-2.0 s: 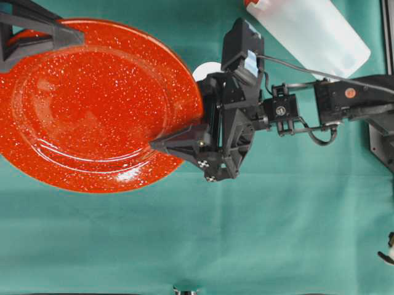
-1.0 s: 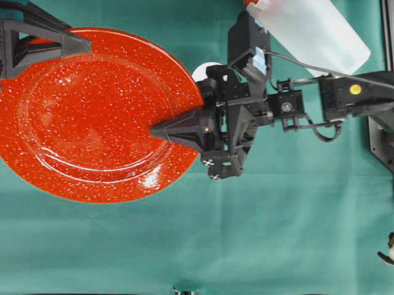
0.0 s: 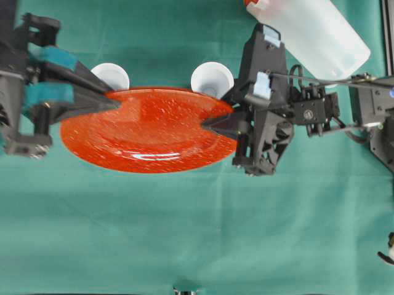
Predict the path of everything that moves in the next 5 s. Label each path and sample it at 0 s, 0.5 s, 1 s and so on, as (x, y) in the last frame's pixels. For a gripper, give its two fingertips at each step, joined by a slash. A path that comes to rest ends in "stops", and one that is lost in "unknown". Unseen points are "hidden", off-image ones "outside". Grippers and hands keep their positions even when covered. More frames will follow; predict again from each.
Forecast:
red speckled plate: (150, 130) (159, 141) (158, 152) (160, 172) (163, 195) (164, 199) (164, 198) (163, 197) (161, 200) (164, 205) (166, 206)
robot's left gripper: (119, 110)/(119, 113) (122, 131)/(122, 134) (113, 136)/(113, 139) (109, 143)/(110, 156) (105, 156)/(105, 195) (98, 147)/(97, 187) (103, 144)/(99, 187) (105, 145)/(100, 188) (105, 144)/(100, 188) (104, 144)/(99, 187) (100, 140)/(94, 183)
robot's right gripper: (205, 126)/(208, 118) (209, 133)/(211, 125) (206, 135)/(208, 127) (193, 171)/(195, 163) (192, 185)/(195, 179) (196, 182)/(199, 176) (199, 177)/(202, 171) (191, 178)/(193, 172) (192, 183)/(203, 162) (197, 172)/(208, 148) (201, 156)/(214, 119)

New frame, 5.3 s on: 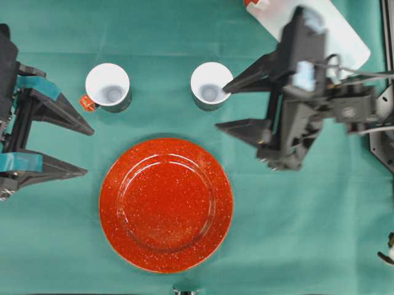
robot's left gripper: (95, 131)/(87, 176) (83, 89)/(75, 137) (65, 62)/(59, 111) (57, 69)/(52, 115) (50, 79)/(47, 121) (60, 71)/(54, 117) (63, 58)/(56, 108) (64, 66)/(56, 113) (64, 68)/(55, 117) (71, 72)/(62, 120) (69, 85)/(58, 133)
robot's right gripper: (217, 133)/(229, 92) (271, 83)/(288, 39) (300, 69)/(318, 22) (313, 77)/(329, 33) (313, 83)/(328, 43) (307, 96)/(317, 56) (303, 133)/(300, 91) (341, 115)/(337, 70) (314, 112)/(314, 92) (339, 123)/(336, 106) (334, 135)/(331, 118)

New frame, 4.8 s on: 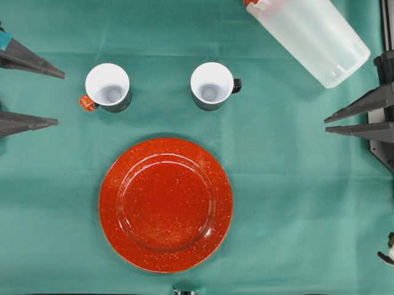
robot's left gripper: (70, 76)/(61, 123) (68, 87)/(57, 134) (69, 89)/(58, 135) (78, 93)/(68, 138) (81, 106)/(72, 146) (93, 106)/(86, 145) (82, 98)/(72, 141) (77, 98)/(69, 139) (75, 93)/(68, 133) stops
robot's right gripper: (335, 134)/(331, 117) (335, 135)/(331, 118) (330, 129)/(327, 112) (322, 132)/(319, 116) (321, 126)/(320, 111) (322, 123)/(321, 108) (325, 131)/(322, 116) (316, 123)/(315, 107) (306, 121)/(305, 107) (305, 124)/(304, 110) (305, 127)/(304, 112)

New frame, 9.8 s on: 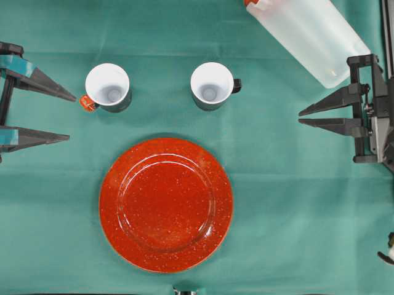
robot's right gripper: (304, 125)/(303, 111) (304, 126)/(303, 111) (304, 129)/(302, 115) (299, 125)/(299, 111) (316, 114)/(318, 102) (290, 112)/(290, 98) (291, 139)/(288, 125) (301, 144)/(298, 130) (336, 104)/(336, 89) (326, 124)/(324, 109) (323, 124)/(322, 109)

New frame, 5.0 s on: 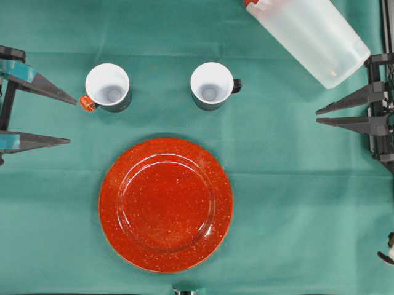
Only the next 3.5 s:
robot's left gripper: (79, 102)/(70, 143) (78, 103)/(69, 143) (70, 105)/(61, 143) (73, 95)/(64, 136) (85, 93)/(78, 133) (90, 92)/(83, 133) (90, 92)/(83, 133) (91, 86)/(84, 129)
robot's right gripper: (324, 124)/(322, 109) (319, 115)/(319, 101) (315, 102)/(317, 89) (326, 86)/(330, 73) (304, 96)/(306, 83) (310, 95)/(312, 83) (335, 88)/(339, 76) (371, 86)/(377, 74)

